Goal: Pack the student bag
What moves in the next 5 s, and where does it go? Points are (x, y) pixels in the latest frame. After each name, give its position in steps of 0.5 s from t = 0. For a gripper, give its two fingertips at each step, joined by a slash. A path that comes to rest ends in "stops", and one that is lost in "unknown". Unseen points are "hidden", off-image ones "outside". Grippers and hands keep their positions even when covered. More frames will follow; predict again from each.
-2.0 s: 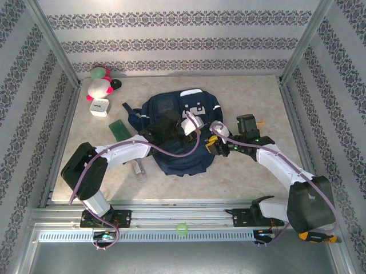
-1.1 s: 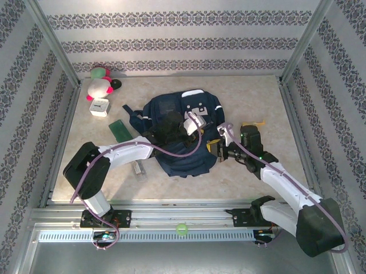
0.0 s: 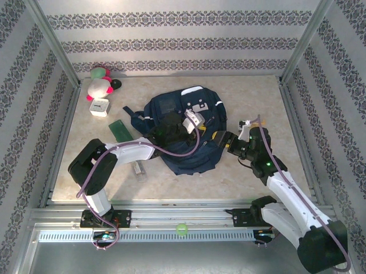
navy blue backpack: (184, 129) (189, 134) (187, 132) (184, 130) (182, 129) stops
robot's left gripper: (204, 127)/(205, 128) (207, 134)/(207, 134) (193, 128)/(197, 134) (177, 145)/(185, 149) (178, 152)/(186, 155) (171, 147)/(182, 150) (175, 150)/(183, 152) (178, 149)/(182, 150) (176, 149)/(185, 152) (181, 149)/(181, 149) (166, 151)/(166, 151)
robot's right gripper: (213, 135)/(221, 140) (210, 130)/(214, 134) (206, 132)/(206, 132) (199, 133)/(199, 133) (192, 129)/(192, 129) (190, 128)/(190, 128) (190, 128)/(190, 128) (190, 127)/(191, 127) (191, 128)/(191, 128) (191, 128)/(192, 128) (201, 124)/(201, 125)

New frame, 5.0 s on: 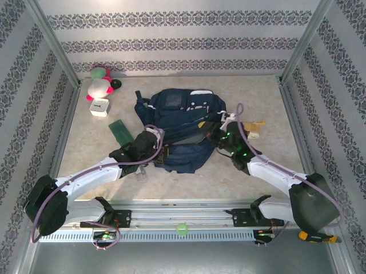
navy blue backpack: (181, 128) (184, 128) (187, 129) (188, 130) stops
green pencil case: (124, 137) (124, 137) (124, 137) (124, 137) (124, 137) (124, 137) (124, 137) (124, 137) (125, 137) (126, 135) (130, 129)
robot's left gripper: (166, 151)/(166, 151) (171, 154)/(171, 154) (174, 155)/(175, 155) (164, 148)/(164, 148) (154, 127)/(155, 127) (134, 123)/(146, 120) (126, 140)/(139, 133) (117, 144)/(135, 136) (118, 147)/(135, 139) (123, 147)/(135, 142) (123, 135)/(136, 133)
robot's right gripper: (200, 125)/(201, 125) (209, 128)/(219, 130) (185, 151)/(190, 137) (186, 142)/(186, 142) (192, 134)/(192, 134) (192, 122)/(192, 120) (187, 131)/(196, 123) (187, 119)/(199, 115) (185, 123)/(196, 119) (182, 123)/(194, 119) (175, 119)/(186, 116)

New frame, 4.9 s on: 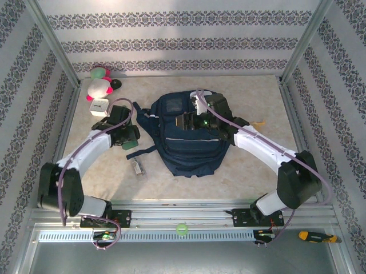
navy blue backpack: (188, 132) (188, 132) (188, 132) (188, 132) (189, 131) (190, 128) (191, 125) (192, 124) (193, 122) (194, 119) (194, 118)
green pencil case: (125, 130) (148, 125) (160, 124) (170, 124) (188, 122) (219, 119) (241, 117) (241, 121) (228, 128) (209, 127) (192, 118)
robot's left gripper: (122, 138)/(135, 135) (139, 130)/(148, 140) (149, 130)/(153, 144) (152, 127)/(156, 140) (168, 126)/(172, 144) (190, 139)/(191, 149) (193, 121)/(193, 121) (194, 99)/(194, 100) (194, 92)/(194, 92) (195, 94)/(196, 94) (196, 95)/(197, 95)
robot's right gripper: (177, 120)/(187, 117) (170, 119)/(179, 118) (170, 122)/(177, 122) (173, 124)/(175, 124) (209, 120)/(212, 122) (244, 121)/(246, 124) (248, 125)/(249, 128) (249, 128)/(250, 131) (239, 137)/(240, 140) (215, 132)/(217, 135) (200, 124)/(202, 127)

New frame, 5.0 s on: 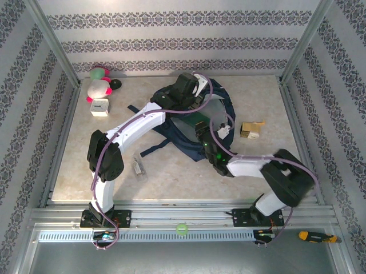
green pencil case: (192, 118) (182, 114) (181, 118) (182, 123) stops
robot's left gripper: (196, 95)/(197, 95) (194, 92)/(194, 92) (187, 88)/(187, 88) (185, 88)/(185, 88) (185, 88)/(186, 88) (187, 89)/(188, 90) (186, 94)/(186, 94) stops
robot's right gripper: (200, 124)/(202, 127) (187, 118)/(187, 122) (186, 121)/(188, 130) (184, 125)/(190, 134) (194, 130)/(202, 136) (185, 129)/(191, 134) (192, 118)/(200, 126) (249, 123)/(267, 132) (244, 127)/(263, 135) (240, 126)/(259, 131) (242, 127)/(261, 131)

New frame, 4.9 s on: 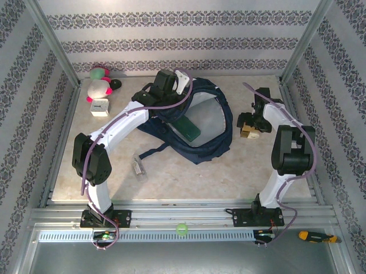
yellow crank pencil sharpener: (251, 130) (251, 130) (247, 128) (221, 122) (207, 120) (203, 114) (201, 116) (200, 117) hidden hidden hidden
robot's left gripper: (186, 96)/(186, 96) (186, 96)/(186, 96) (186, 96)/(186, 96) (185, 94)/(185, 95) (185, 95)/(185, 95) (185, 96)/(185, 97) (185, 97)/(185, 97) (186, 102)/(186, 103) (200, 143)/(200, 143) (196, 134)/(202, 144) (151, 112)/(163, 114)
robot's right gripper: (242, 126)/(261, 130) (243, 130)/(258, 133) (246, 125)/(261, 130) (214, 119)/(226, 126) (202, 115)/(211, 125) (199, 108)/(207, 121) (201, 109)/(209, 123) (206, 114)/(216, 125) (225, 122)/(237, 132) (221, 122)/(235, 131) (190, 132)/(201, 121)

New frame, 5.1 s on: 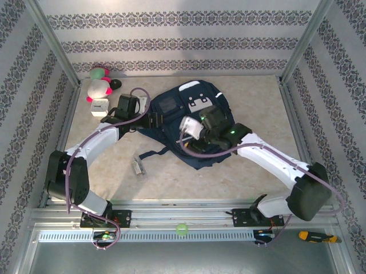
robot's left gripper: (149, 119)/(160, 119) (148, 125)/(158, 124) (154, 124)/(163, 125) (167, 127)/(174, 130) (166, 128)/(175, 131) (168, 133)/(176, 136) (161, 130)/(169, 135) (161, 134)/(169, 139) (162, 124)/(171, 129) (165, 121)/(173, 126) (171, 128)/(171, 128)
robot's right gripper: (187, 144)/(193, 130) (193, 159)/(193, 151) (204, 143)/(204, 143) (205, 149)/(205, 149) (205, 147)/(205, 147) (202, 151)/(203, 140) (204, 155)/(209, 142) (203, 139)/(204, 135) (202, 123)/(203, 121) stops

